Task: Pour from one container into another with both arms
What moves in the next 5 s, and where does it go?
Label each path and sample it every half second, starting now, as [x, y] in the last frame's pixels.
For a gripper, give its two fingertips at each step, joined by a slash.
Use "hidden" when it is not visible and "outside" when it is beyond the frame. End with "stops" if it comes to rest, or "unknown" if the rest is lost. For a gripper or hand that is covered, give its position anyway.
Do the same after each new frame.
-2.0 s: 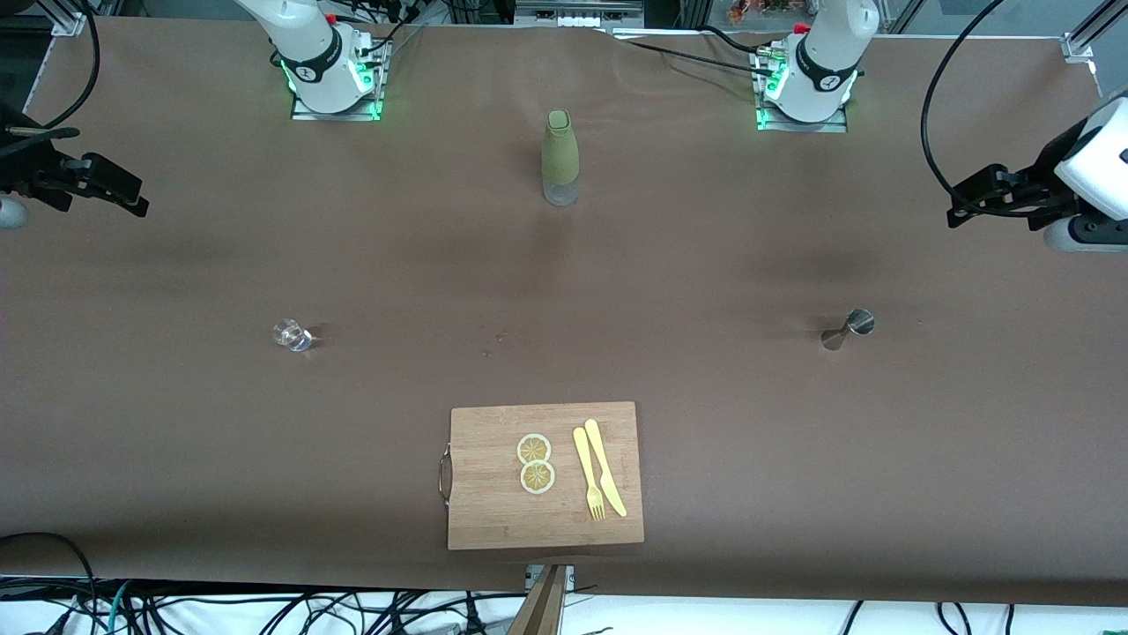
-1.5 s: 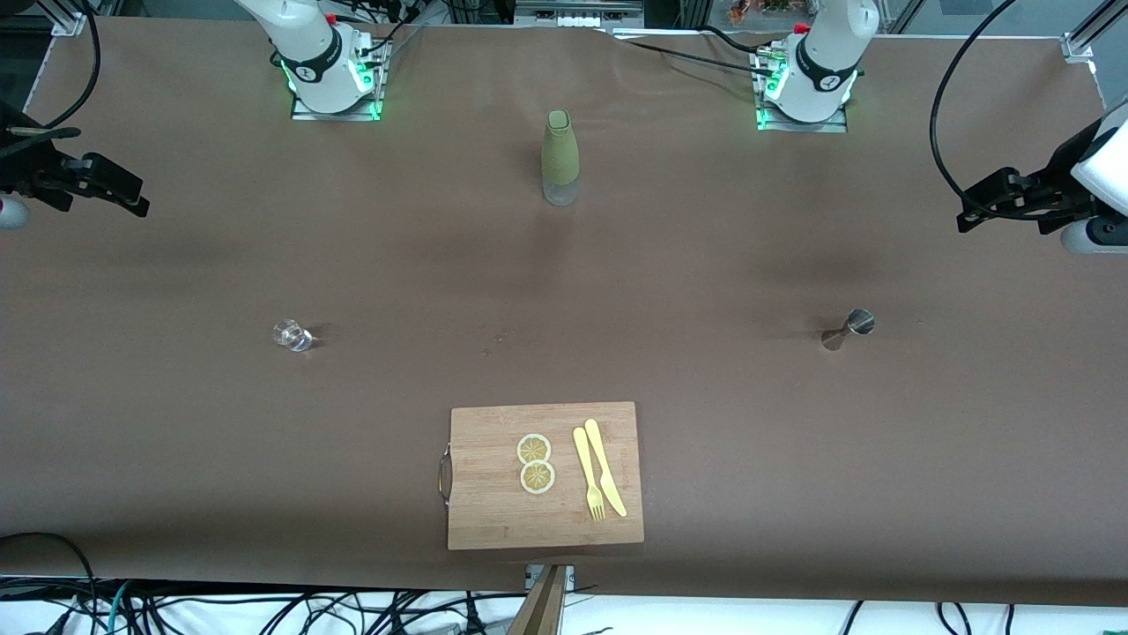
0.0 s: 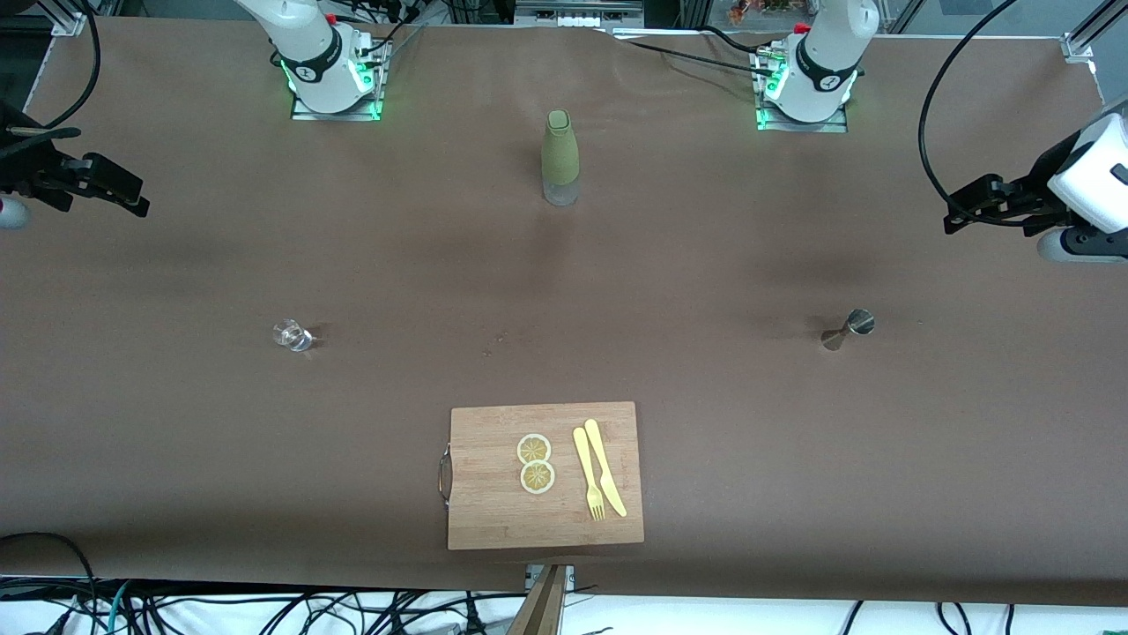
robot's left gripper: [948, 225]/[1021, 227] [944, 229]/[1017, 231] [938, 228]/[1010, 231] [933, 228]/[1004, 232] [934, 229]/[1004, 232] [926, 234]/[995, 239] [935, 236]/[1004, 241] [939, 236]/[1008, 242] [987, 234]/[1052, 250] [1030, 235]/[1090, 262] [1053, 244]/[1099, 284]
robot's right gripper: [71, 206]/[142, 211] [71, 206]/[142, 211] [71, 206]/[142, 211] [71, 206]/[142, 211] [71, 205]/[142, 211] [71, 205]/[143, 211] [72, 205]/[143, 211] [72, 205]/[143, 211] [72, 205]/[143, 211] [88, 211]/[159, 214] [136, 241]/[201, 243]

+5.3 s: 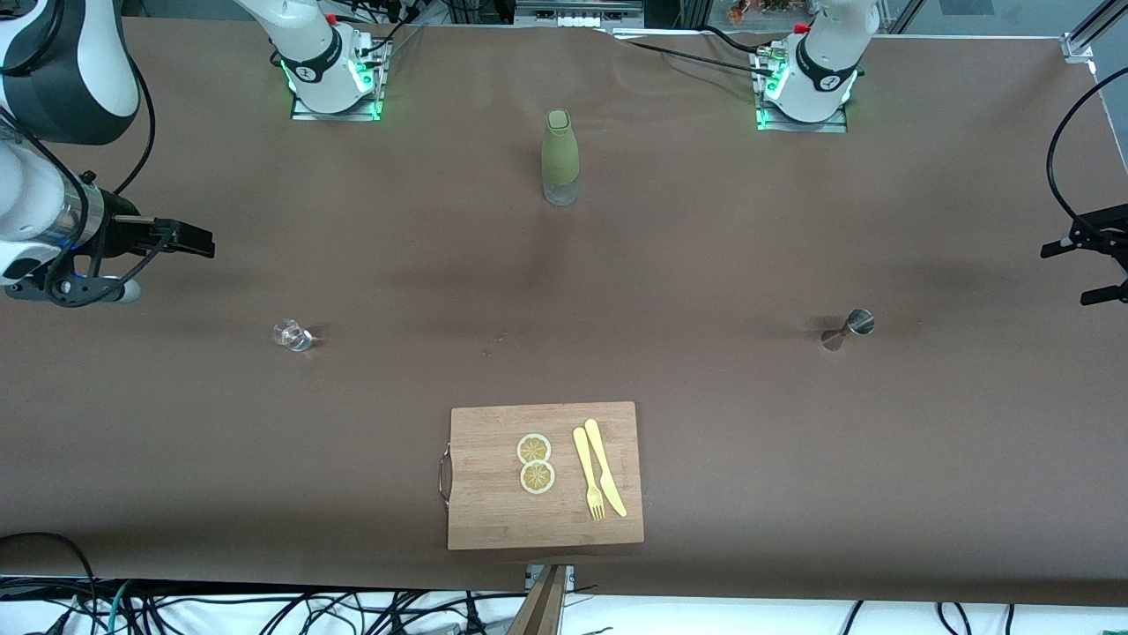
robot's left gripper: [1044, 254]/[1082, 297] [1017, 267]/[1044, 315] [986, 282]/[1004, 333] [954, 292]/[967, 343] [918, 301]/[927, 350] [894, 301]/[901, 349] [871, 306]/[878, 352] [856, 309]/[862, 355] [845, 311]/[851, 356] [835, 312]/[840, 357] [824, 314]/[829, 358]
robot's right gripper: [145, 250]/[208, 252] [145, 269]/[202, 252] [157, 282]/[198, 251] [183, 307]/[205, 263] [215, 333]/[227, 283] [238, 341]/[248, 293] [258, 349]/[268, 303] [262, 358]/[272, 313] [274, 365]/[282, 319] [284, 365]/[291, 319] [293, 363]/[299, 318]

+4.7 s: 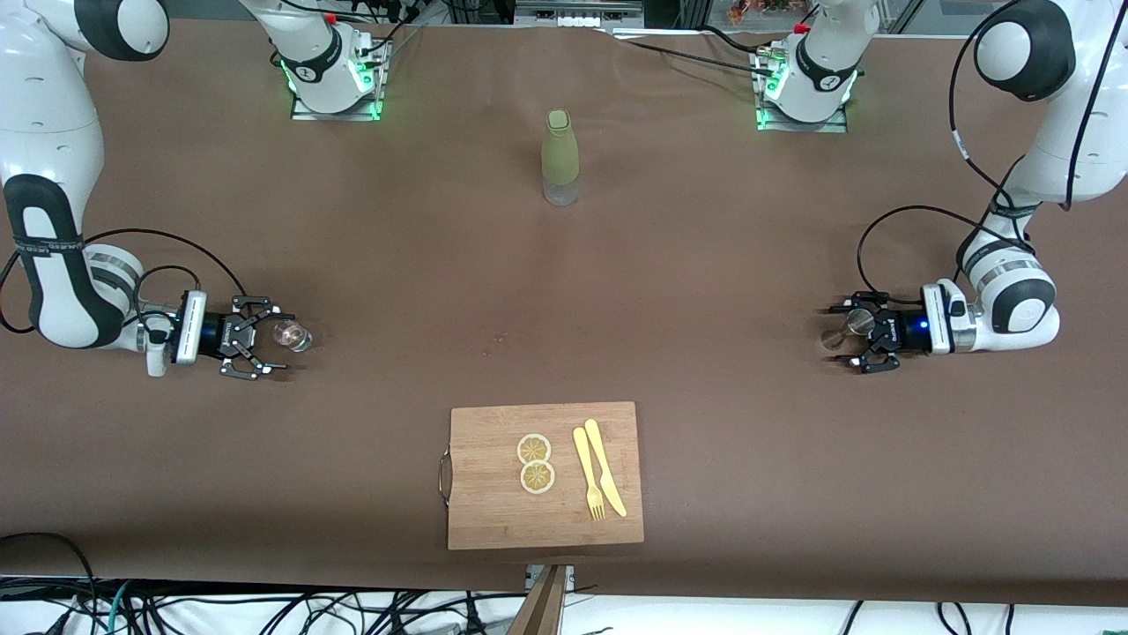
small clear glass cup: [294, 337] [294, 337] [294, 338] [293, 343] [289, 349] [287, 354] [289, 361] [296, 365] [311, 366] [334, 370] [384, 372]
metal jigger: [848, 330] [848, 330] [847, 330] [846, 330] [845, 331] [843, 332] [843, 332] [834, 333] [807, 338] [750, 347] [693, 342]
robot's left gripper: [829, 313]/[835, 358] [823, 315]/[828, 358] [812, 329]/[815, 347] [811, 335]/[812, 340] [812, 334]/[812, 339] [813, 334]/[813, 339] [814, 333]/[814, 338] [809, 332]/[809, 337] [781, 335]/[781, 340] [725, 348]/[725, 353] [666, 344]/[666, 349]
robot's right gripper: [287, 364]/[293, 319] [296, 362]/[301, 320] [301, 358]/[305, 325] [305, 354]/[308, 329] [301, 361]/[304, 337] [300, 366]/[303, 342] [298, 377]/[303, 353] [308, 380]/[312, 355] [323, 383]/[327, 356] [347, 388]/[352, 361] [396, 390]/[401, 362]

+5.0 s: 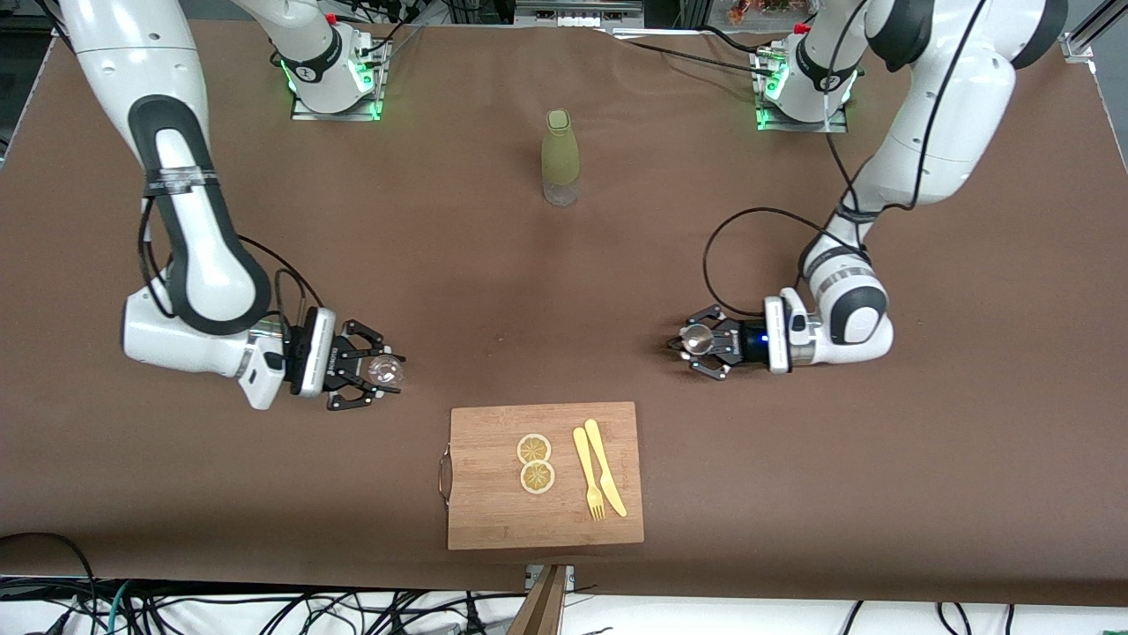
small clear glass cup: [384, 372] [427, 369] [466, 358] [485, 347] [496, 335] [507, 328] [517, 324] [525, 322] stops
metal jigger: [693, 342] [639, 340] [598, 335] [572, 328] [558, 328] [548, 324] stops
robot's left gripper: [666, 344]/[666, 349] [613, 344]/[614, 349] [571, 340]/[572, 345] [548, 333]/[549, 338] [534, 335]/[536, 340] [522, 329]/[523, 334] stops
robot's right gripper: [396, 390]/[401, 362] [438, 389]/[444, 362] [472, 379]/[477, 352] [486, 368]/[492, 341] [496, 355]/[502, 328] [502, 348]/[507, 321] [508, 342]/[512, 315] [514, 336]/[518, 310] [512, 337]/[515, 311] stops

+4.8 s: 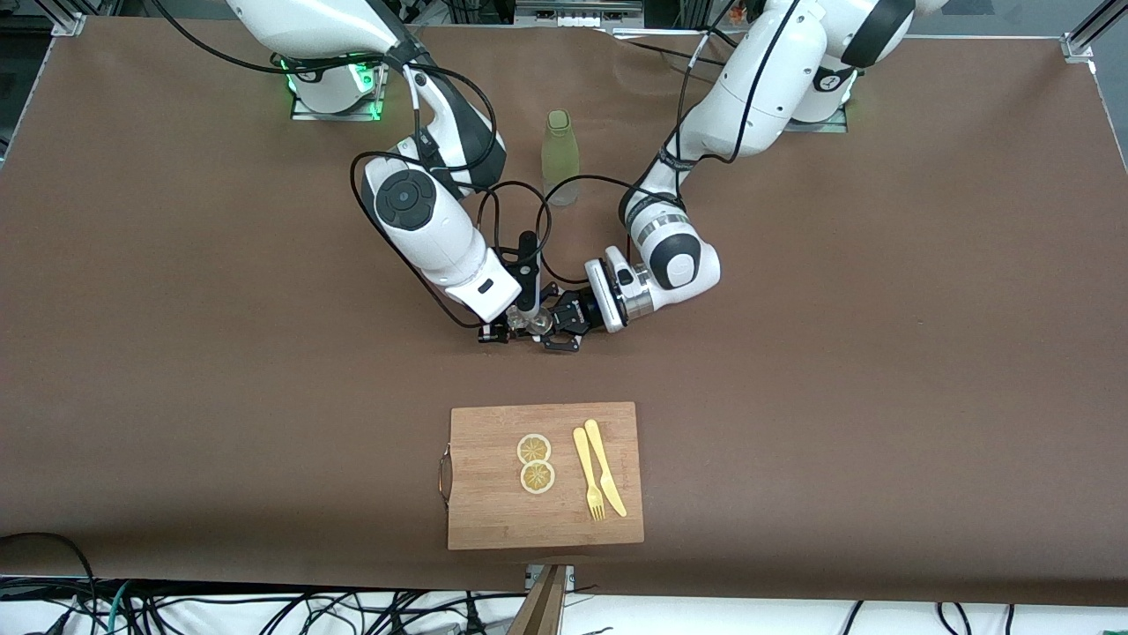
small clear glass cup: [532, 321] [534, 319] [534, 318] [534, 318] [533, 320] [515, 327] [455, 351] [388, 368] [345, 363] [309, 353] [273, 344]
metal jigger: [541, 325] [541, 325] [541, 325] [541, 325] [541, 325] [545, 331] [572, 355] [617, 370] [671, 361] [726, 347] [781, 333]
robot's left gripper: [515, 333]/[516, 337] [515, 333]/[516, 338] [515, 333]/[516, 338] [515, 333]/[516, 338] [515, 333]/[516, 338] [519, 338]/[521, 342] [546, 369]/[548, 373] [591, 385]/[593, 390] [638, 369]/[639, 374] [692, 350]/[692, 355] [749, 336]/[750, 341]
robot's right gripper: [509, 338]/[510, 312] [510, 336]/[511, 311] [511, 336]/[512, 310] [513, 335]/[513, 310] [515, 333]/[517, 308] [508, 341]/[514, 314] [459, 371]/[469, 343] [399, 391]/[410, 362] [337, 377]/[345, 349] [299, 363]/[305, 337] [285, 360]/[292, 335]

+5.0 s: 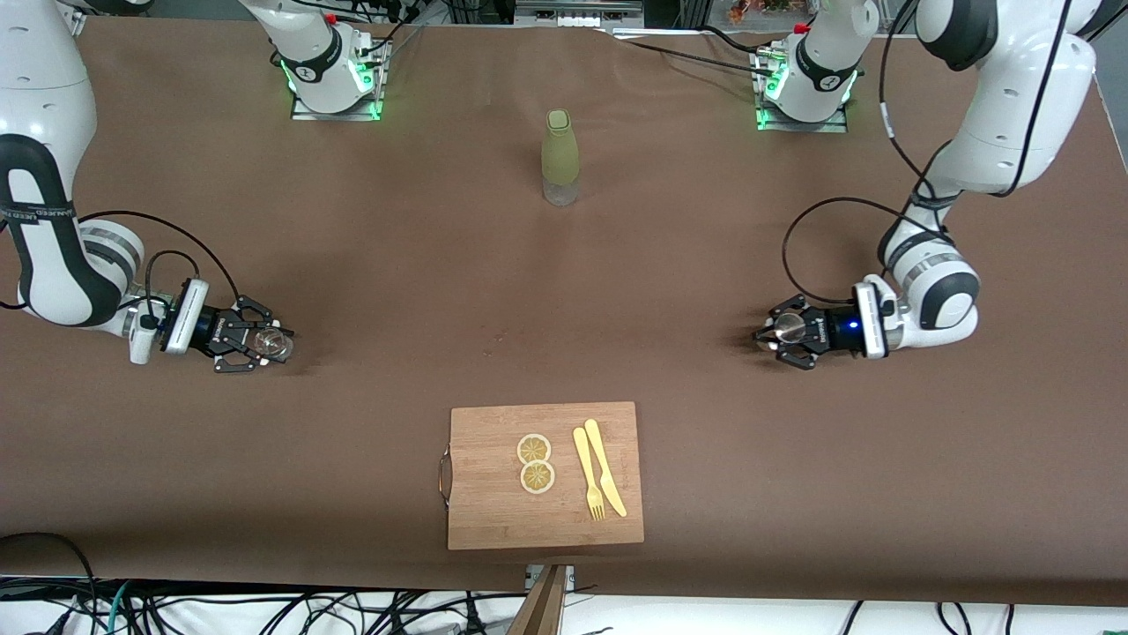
metal jigger: [781, 333] [821, 322] [857, 312] [873, 310] stops
robot's left gripper: [749, 336]/[750, 341] [799, 324]/[800, 329] [830, 311]/[830, 316] [847, 310]/[847, 315] [851, 312]/[852, 317] [849, 312]/[850, 317] [852, 300]/[856, 328] [873, 294]/[879, 339] [914, 292]/[918, 338] [971, 295]/[974, 345] [999, 284]/[1004, 333]
robot's right gripper: [285, 360]/[292, 335] [286, 356]/[293, 333] [283, 357]/[292, 330] [262, 367]/[277, 323] [224, 358]/[239, 313] [195, 352]/[213, 304] [201, 368]/[229, 322] [188, 362]/[229, 325] [183, 346]/[239, 324] [175, 282]/[238, 278] [118, 228]/[188, 230]

